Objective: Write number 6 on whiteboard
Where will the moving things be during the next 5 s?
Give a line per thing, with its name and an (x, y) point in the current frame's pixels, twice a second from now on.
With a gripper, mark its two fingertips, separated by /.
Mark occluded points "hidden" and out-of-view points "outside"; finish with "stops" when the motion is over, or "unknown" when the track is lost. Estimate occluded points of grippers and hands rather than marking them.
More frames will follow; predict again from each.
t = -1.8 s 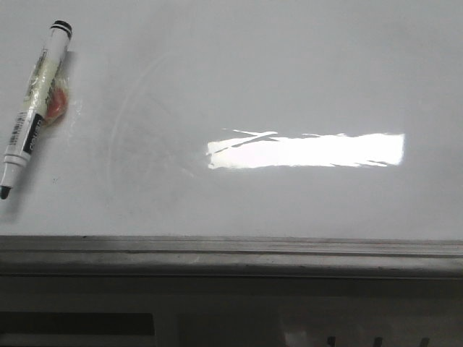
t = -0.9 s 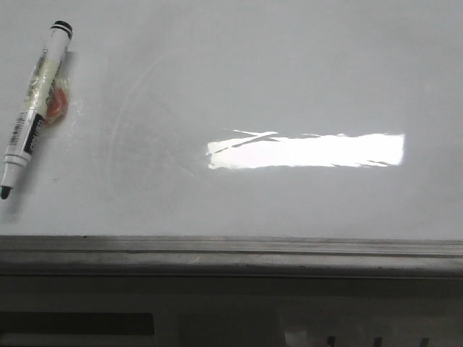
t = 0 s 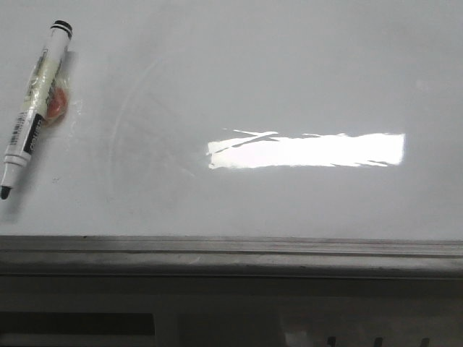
black-tipped white marker with taped red magnet: (36, 107) (36, 107) (36, 107) (36, 107) (36, 107) (36, 107) (36, 107) (36, 107) (37, 108) (63, 98) (123, 71)
left gripper: outside outside outside outside outside outside outside (31, 108)/(10, 87) (54, 135)/(24, 122) (67, 134)/(43, 119) (122, 113)/(98, 88)

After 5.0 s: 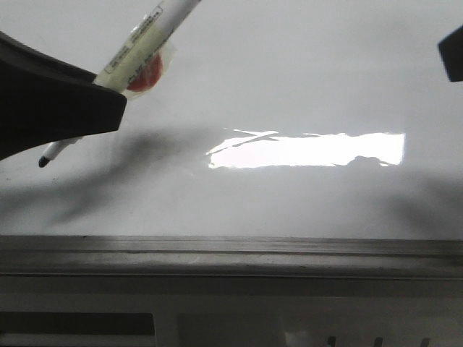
black-tipped white marker with taped red magnet: (123, 71) (165, 63) (185, 85) (186, 88) (189, 92) (208, 67) (239, 0) (222, 72) (204, 82) (187, 59) (176, 60)
left gripper: (122, 113)/(98, 88) (157, 118)/(132, 78) (166, 144)/(147, 103) (169, 147)/(149, 107) (169, 127)/(146, 81) (166, 94)/(140, 39) outside outside outside (102, 91)/(76, 36) (127, 107)/(103, 62)
right gripper: (444, 63)/(462, 65) (244, 58)/(293, 58) (197, 25)/(260, 30) (197, 45)/(242, 48) (198, 59)/(233, 61) (214, 37)/(247, 38) outside (216, 74)/(246, 78) (203, 56)/(233, 60) (189, 25)/(222, 30) (180, 17)/(217, 23)

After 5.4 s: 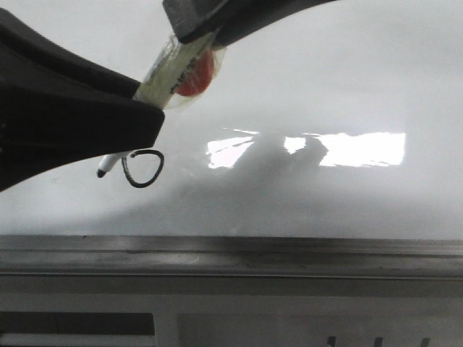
black-tipped white marker with taped red magnet: (171, 70) (106, 87) (54, 106) (55, 130) stops
left gripper: (159, 129)/(139, 98) (107, 126)/(85, 107) (66, 129)/(42, 119) (68, 148)/(43, 141) (72, 137)/(40, 148) outside outside outside outside outside outside
right gripper: (173, 23)/(213, 29) (199, 10)/(241, 13) (220, 0)/(264, 0) (219, 0)/(263, 0) (213, 0)/(259, 0) outside outside outside outside outside outside

